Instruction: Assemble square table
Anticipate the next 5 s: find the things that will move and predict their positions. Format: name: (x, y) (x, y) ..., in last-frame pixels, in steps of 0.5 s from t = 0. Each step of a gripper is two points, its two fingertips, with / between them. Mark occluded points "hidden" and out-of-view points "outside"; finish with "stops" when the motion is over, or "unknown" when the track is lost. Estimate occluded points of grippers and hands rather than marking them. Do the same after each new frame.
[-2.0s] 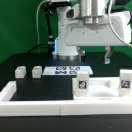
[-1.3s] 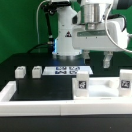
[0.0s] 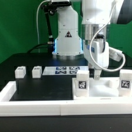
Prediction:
white square tabletop with legs: (103, 89) (103, 89) (102, 89) (101, 88) (99, 87) (95, 86) (92, 84) (91, 83) (89, 81) (86, 79) (82, 77)
gripper: (92, 74)/(97, 79) (92, 78)/(96, 84) (91, 79)/(94, 83) (90, 81)/(91, 81) (87, 80)/(88, 81) (79, 79)/(80, 79) (71, 79)/(73, 79) (65, 79)/(67, 79) (63, 79)/(65, 79) (63, 79)/(64, 79) (62, 79)/(64, 79)

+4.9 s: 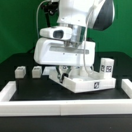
white square tabletop with legs: (83, 77) (77, 78) (74, 79) (68, 81) (76, 83) (86, 85) (92, 86) (101, 87) (102, 87) stops
gripper: (62, 79)/(63, 79) (65, 81)/(66, 81) (66, 83)/(67, 82) (75, 87)/(74, 87) (84, 91)/(83, 90) (91, 94)/(90, 94) (96, 95)/(96, 94) (110, 97)/(109, 97) (109, 96)/(108, 96) (111, 100)/(105, 92) (108, 93)/(104, 87)

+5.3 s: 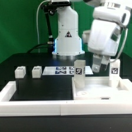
gripper: (98, 74)/(102, 72) (82, 59)/(94, 59) (76, 59)/(90, 59) (39, 47)/(61, 49) (27, 48)/(50, 50) (18, 55)/(39, 56) (15, 56)/(36, 57) (21, 60)/(40, 60) (22, 61)/(41, 61) (26, 64)/(44, 64) (27, 65)/(44, 65)

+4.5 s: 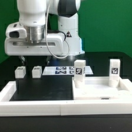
white table leg: (37, 72) (37, 72) (37, 72) (37, 72) (37, 72) (38, 72) (38, 72) (39, 63) (39, 59) (39, 55) (40, 52)
gripper: (26, 64)/(44, 64) (27, 65)/(44, 65) (27, 67)/(44, 67) (28, 68)/(45, 68) (28, 70)/(44, 69) (33, 70)/(41, 70) (33, 70)/(40, 70) (35, 61)/(42, 61) (35, 54)/(43, 54) (35, 52)/(44, 51) (33, 51)/(42, 51)

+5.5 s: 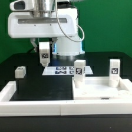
white table leg: (45, 54) (51, 54) (58, 54) (67, 54) (78, 57) (103, 61) (112, 63) (121, 66) (123, 69) (124, 72) (124, 75)
gripper: (39, 52)/(48, 52) (35, 51)/(45, 52) (55, 50)/(65, 50) (59, 52)/(69, 52) (76, 55)/(86, 55) (97, 59)/(108, 58) (103, 60)/(114, 59) (116, 64)/(128, 63) (116, 68)/(127, 67) (116, 74)/(128, 74) (118, 74)/(130, 74)

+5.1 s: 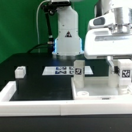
white table leg: (124, 75) (125, 75) (125, 78) (124, 80) (123, 81) (123, 81) (123, 81) (123, 81) (123, 81) (123, 81) (124, 81)
gripper: (118, 73)/(129, 73) (119, 72)/(130, 71) (119, 75)/(129, 75) (118, 78)/(129, 78) (114, 78)/outside (111, 78)/outside (111, 70)/outside (107, 73)/(131, 72) (111, 72)/outside (116, 73)/outside (119, 72)/(130, 72)

